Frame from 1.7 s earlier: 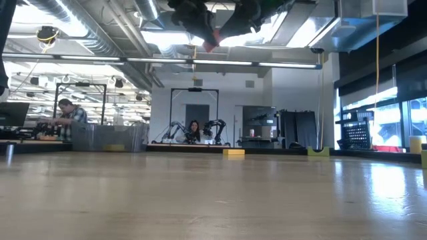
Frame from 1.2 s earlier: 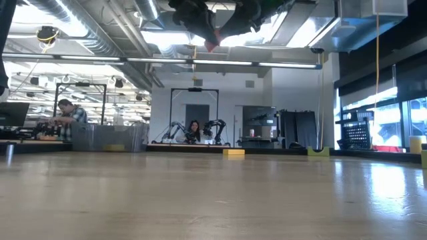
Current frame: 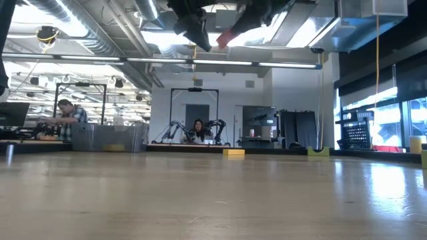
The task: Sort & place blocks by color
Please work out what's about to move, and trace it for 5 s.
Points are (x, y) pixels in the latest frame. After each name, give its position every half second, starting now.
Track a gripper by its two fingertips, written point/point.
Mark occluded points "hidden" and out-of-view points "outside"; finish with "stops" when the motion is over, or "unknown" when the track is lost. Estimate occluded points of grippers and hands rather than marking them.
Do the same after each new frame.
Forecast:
red block: (226, 38) (293, 27) hidden hidden hidden hidden hidden hidden hidden hidden hidden
robot's left gripper: (210, 48)/(209, 51) (202, 46)/(200, 47) (199, 47)/(197, 48) (196, 50)/(193, 50) (195, 50)/(192, 50) (194, 51)/(191, 51) (188, 55)/(187, 55) (160, 50)/(156, 43) (121, 24)/(112, 10) outside outside
robot's right gripper: (231, 33)/(232, 34) (294, 19)/(294, 21) outside outside outside outside outside outside outside/(348, 0) outside outside

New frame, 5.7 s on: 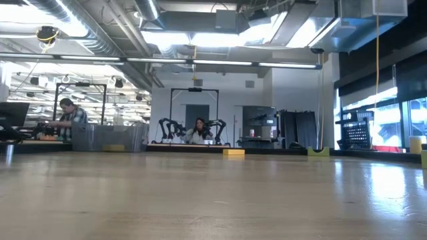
yellow arch block: hidden hidden hidden hidden hidden hidden hidden hidden hidden (12, 78) (80, 56)
robot's left gripper: outside outside outside outside outside outside outside outside outside outside (114, 55)/(119, 43)

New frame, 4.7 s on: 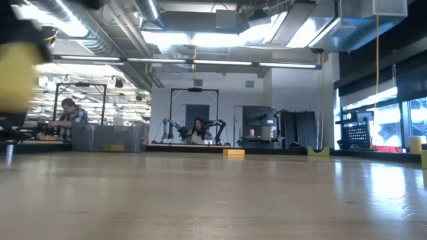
yellow arch block: (12, 78) (126, 41) (133, 69) (128, 97) (128, 119) (125, 139) (123, 145) stops
robot's left gripper: outside (131, 58)/(138, 51) (134, 78)/(140, 76) (128, 105)/(134, 105) (130, 133)/(136, 133) (130, 138)/(139, 137) (140, 106)/(148, 103) (144, 56)/(150, 50) (142, 50)/(147, 43) (137, 55)/(145, 49) (136, 55)/(144, 50)
robot's right gripper: outside outside outside (275, 26)/(277, 27) (271, 31)/(274, 32) (271, 31)/(274, 32) (261, 28)/(264, 29) (225, 62)/(227, 62) (230, 121)/(231, 119) (236, 128)/(236, 127) (233, 122)/(234, 120)

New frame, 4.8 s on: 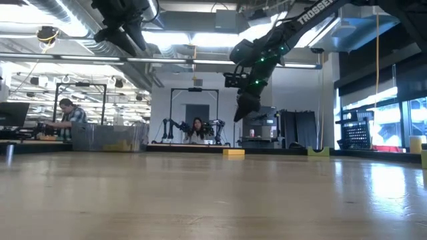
robot's right gripper: (235, 121)/(235, 121) (232, 123)/(232, 120) (232, 130)/(230, 128) (235, 152)/(233, 149) (240, 149)/(236, 149) (236, 151)/(232, 148) (239, 149)/(233, 147) (239, 136)/(233, 135) (226, 122)/(220, 122) (217, 119)/(212, 119) (216, 120)/(210, 119)

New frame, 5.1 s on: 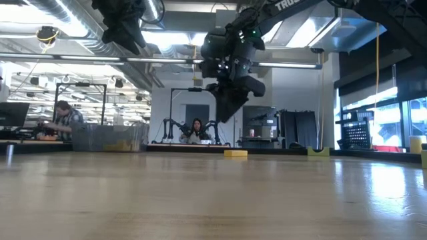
robot's right gripper: (222, 122)/(216, 121) (229, 124)/(223, 124) (235, 126)/(223, 125) (241, 128)/(229, 126) (234, 127)/(226, 125) (232, 126)/(225, 125) (236, 134)/(229, 131) (236, 134)/(227, 132) (242, 146)/(232, 143) (243, 157)/(234, 155) (240, 157)/(232, 155)

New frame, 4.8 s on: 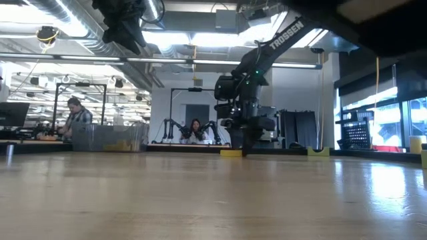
flat yellow rectangular block: (232, 153) (229, 148) (226, 143) (213, 124) (192, 97) (181, 87) (174, 82) (174, 81) (170, 78) (165, 73) (164, 72)
robot's left gripper: (140, 53)/(145, 46) (140, 53)/(145, 46) (140, 53)/(145, 46) (140, 53)/(145, 46) (149, 47)/(154, 41) (149, 52)/(156, 44) (160, 71)/(168, 63) (160, 73)/(168, 66) (160, 77)/(168, 70) (164, 74)/(171, 67) (161, 77)/(165, 72)
robot's right gripper: (242, 156)/(232, 154) (238, 157)/(234, 156) (238, 153)/(235, 152) (223, 130)/(220, 129) (196, 97)/(194, 96) (188, 91)/(187, 89) (181, 87)/(180, 84) (180, 86)/(179, 83) (177, 84)/(177, 80) (170, 78)/(170, 75) (170, 78)/(170, 75)

